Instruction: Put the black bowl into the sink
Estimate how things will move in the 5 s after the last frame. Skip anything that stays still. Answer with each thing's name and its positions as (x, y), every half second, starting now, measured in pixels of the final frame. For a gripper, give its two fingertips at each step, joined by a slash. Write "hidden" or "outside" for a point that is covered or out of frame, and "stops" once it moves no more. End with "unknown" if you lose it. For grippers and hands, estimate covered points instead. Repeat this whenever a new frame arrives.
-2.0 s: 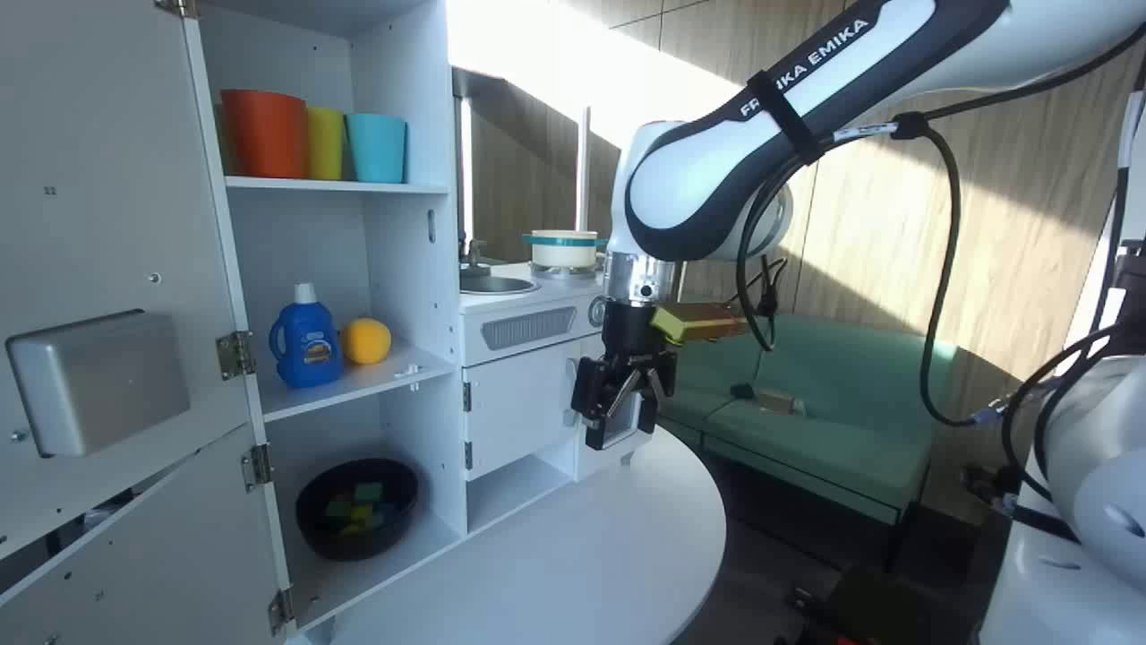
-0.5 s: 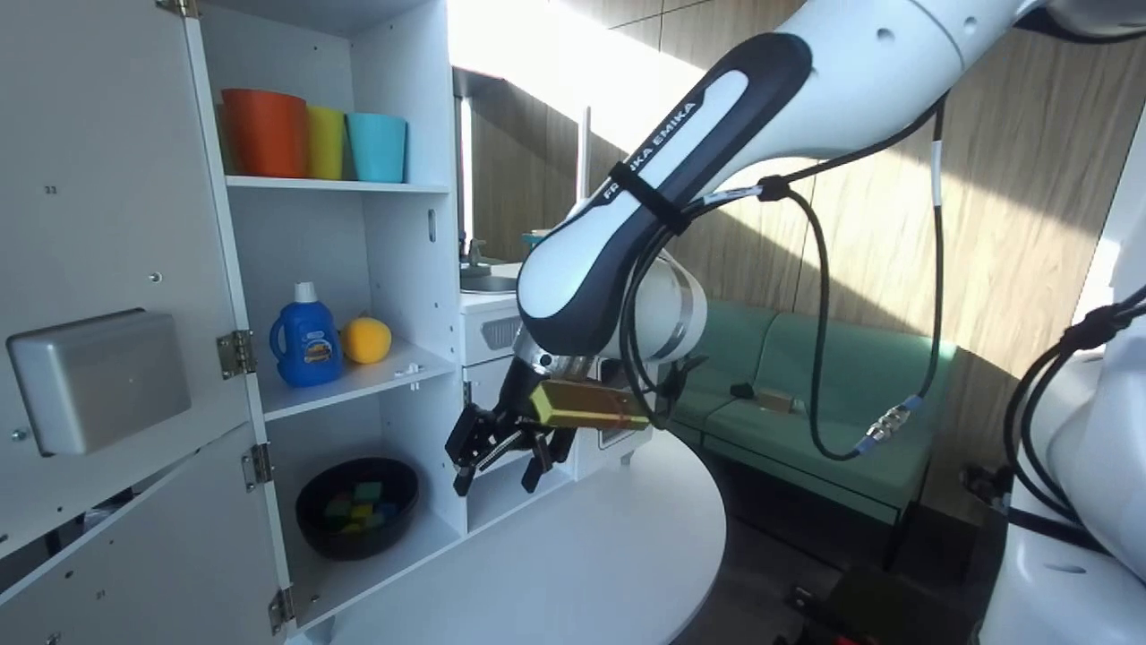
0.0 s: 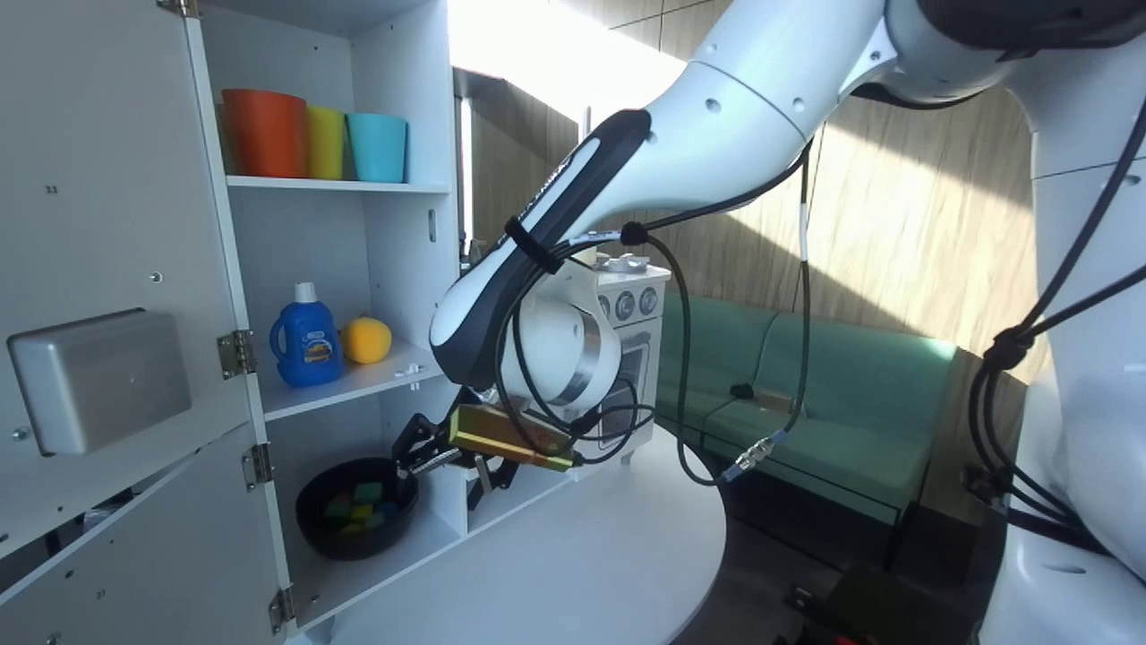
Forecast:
black bowl: (356, 507) (356, 507) (356, 507) (356, 508) (356, 521) (342, 541) (367, 561) (393, 581) (431, 590) (491, 569) (526, 489)
gripper: (467, 504)/(403, 493) (445, 530)/(384, 516) (432, 531)/(375, 513) (430, 529)/(374, 513) (402, 555)/(371, 551) (403, 550)/(391, 549) (433, 550)/(424, 550) (461, 577)/(452, 577) (516, 590)/(506, 590) (580, 568)/(569, 567) (613, 497)/(602, 495)

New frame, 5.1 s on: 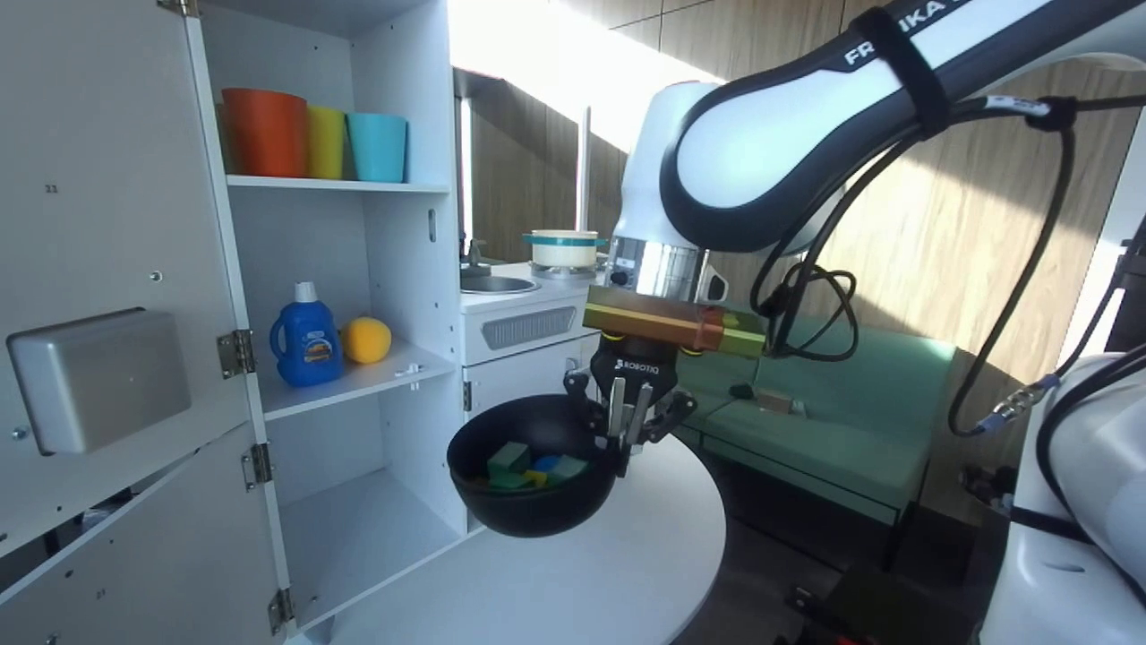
black bowl: (534, 464) (575, 364) (596, 253) (588, 209) (559, 198) (534, 207) (518, 227) (496, 257) (497, 267) (501, 265) (510, 262)
gripper: (618, 471)/(607, 469) (656, 385)/(646, 382) (664, 280)/(655, 275) (648, 228)/(641, 223) (608, 225)/(602, 220) (582, 231)/(576, 227) (565, 246)/(559, 243) (540, 267)/(534, 265) (549, 271)/(523, 263) (563, 271)/(510, 258) (559, 260)/(500, 250)

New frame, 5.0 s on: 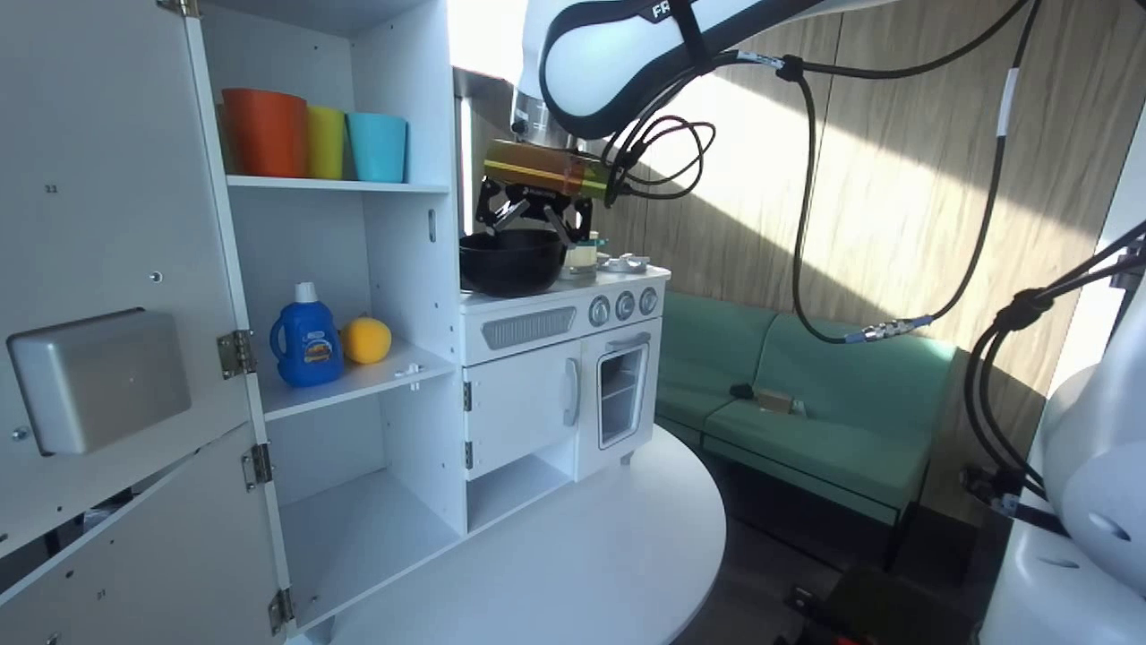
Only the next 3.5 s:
black bowl: (510, 262) (508, 263) (501, 260) (492, 261) (483, 262) (487, 265) stops
gripper: (559, 260)/(500, 250) (569, 266)/(512, 256) (549, 242)/(494, 229) (533, 267)/(481, 253) (520, 258)/(467, 244) (527, 252)/(473, 238) (538, 232)/(481, 214) (559, 235)/(499, 220)

